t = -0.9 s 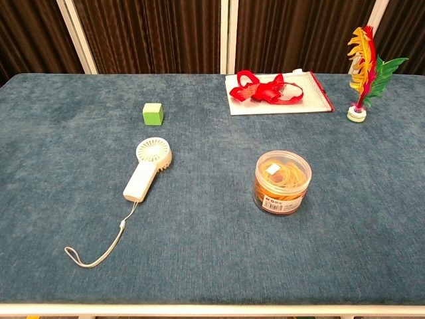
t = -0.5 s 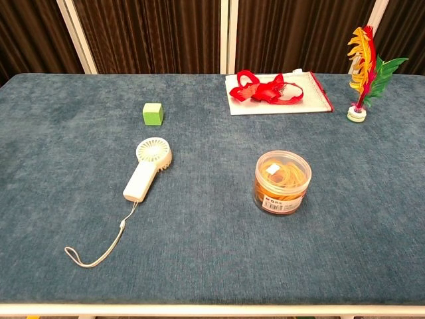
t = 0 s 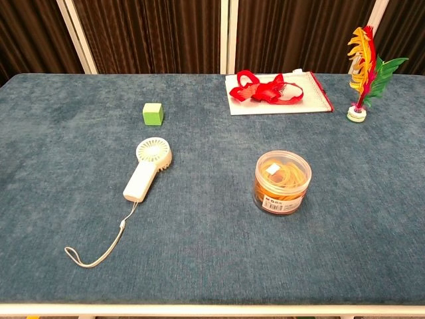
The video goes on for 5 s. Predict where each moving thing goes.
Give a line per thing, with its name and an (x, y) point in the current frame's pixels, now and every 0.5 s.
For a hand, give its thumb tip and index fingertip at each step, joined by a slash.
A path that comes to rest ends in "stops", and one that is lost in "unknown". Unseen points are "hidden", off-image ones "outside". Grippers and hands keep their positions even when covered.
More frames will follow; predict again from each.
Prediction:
five-fingered robot hand: outside (0, 176)/(9, 127) (60, 209)/(102, 161) (102, 211)/(139, 169) (112, 206)/(148, 169) (115, 199)/(150, 163) (114, 199)/(148, 164) (113, 200)/(147, 165) (115, 205)/(149, 167) (111, 196)/(145, 157) (90, 157)/(124, 114)

